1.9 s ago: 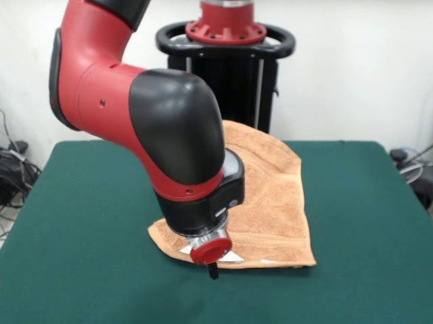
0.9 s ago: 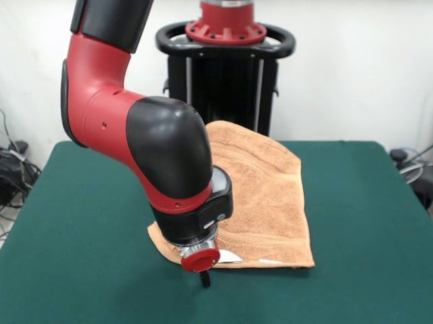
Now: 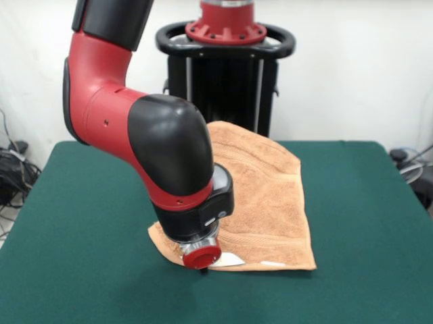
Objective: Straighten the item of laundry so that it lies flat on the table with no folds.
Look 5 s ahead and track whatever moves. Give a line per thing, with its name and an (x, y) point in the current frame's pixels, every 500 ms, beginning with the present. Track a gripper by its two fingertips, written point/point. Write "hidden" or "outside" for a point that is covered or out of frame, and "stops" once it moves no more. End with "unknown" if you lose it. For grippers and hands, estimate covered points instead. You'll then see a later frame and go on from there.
orange towel: (237, 202) (239, 203) (245, 203) (253, 204) (257, 206) (264, 209) (277, 215) (284, 218) (287, 219) (291, 221) (296, 223)
gripper: (204, 267)/(204, 267) (209, 267)/(209, 267) (233, 265)/(233, 265) (269, 254)/(269, 254) (279, 258)/(279, 258) (307, 256)/(307, 256) (354, 249)/(354, 249) (361, 245)/(361, 245) (365, 245)/(365, 245) (378, 244)/(378, 244) (394, 240)/(394, 240)

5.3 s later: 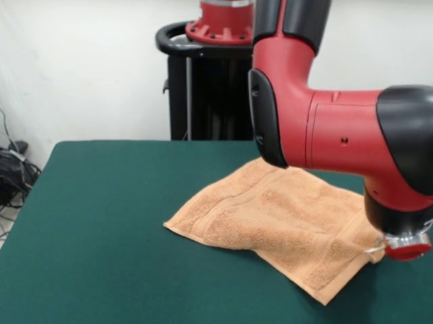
gripper: (394, 247)/(394, 247) (396, 249)/(396, 249) (402, 244)/(402, 244) (397, 244)/(397, 244) (379, 246)/(374, 225) (341, 247)/(341, 226) (293, 247)/(297, 228) (310, 233)/(310, 214) (330, 237)/(329, 217) (329, 234)/(327, 216) (316, 200)/(313, 184)

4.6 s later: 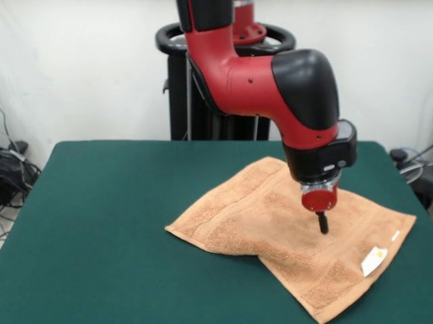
gripper: (327, 225)/(324, 209) (313, 195)/(310, 180) (306, 188)/(302, 175) (306, 188)/(301, 176) (296, 179)/(292, 168) (286, 174)/(284, 162) (295, 163)/(292, 151) (305, 149)/(301, 137) (306, 143)/(302, 131) (293, 135)/(289, 122) (287, 128)/(282, 115)

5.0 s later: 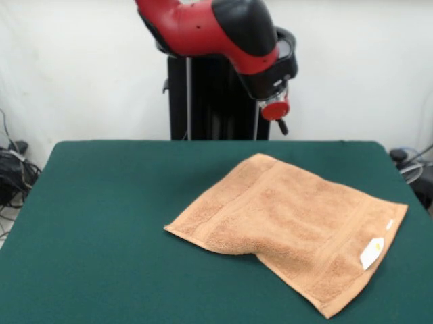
gripper: (287, 128)/(282, 115) (277, 140)/(272, 126) (267, 151)/(262, 139) (264, 159)/(259, 147) (261, 160)/(256, 148) (264, 161)/(259, 151) (263, 159)/(263, 159) (263, 159)/(263, 159) (262, 155)/(262, 155) (259, 140)/(259, 140) (262, 133)/(262, 133)

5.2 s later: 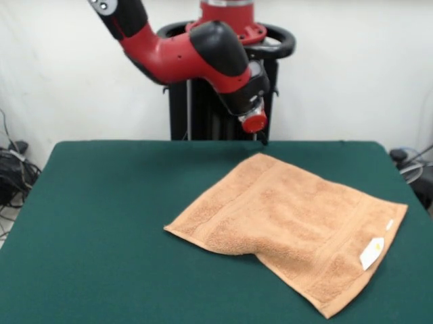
gripper: (266, 138)/(262, 130) (270, 142)/(261, 132) (270, 143)/(261, 132) (265, 149)/(256, 138) (255, 165)/(247, 155) (255, 166)/(247, 156) (255, 165)/(247, 156) (254, 164)/(248, 157) stops

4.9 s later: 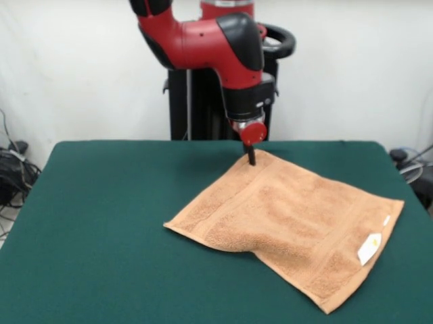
orange towel: (292, 221) (291, 221) (291, 221) (291, 221) (291, 221) (291, 221) (290, 220) (289, 218) (286, 215) (282, 212) (280, 212)
gripper: (253, 161)/(250, 158) (252, 160)/(252, 160) (253, 159)/(253, 159) (253, 158)/(253, 158) (253, 157)/(253, 157) (253, 157)/(253, 157) (252, 156)/(252, 156) (250, 158)/(250, 158) (250, 156)/(250, 156) (250, 151)/(250, 151) (251, 149)/(251, 149)

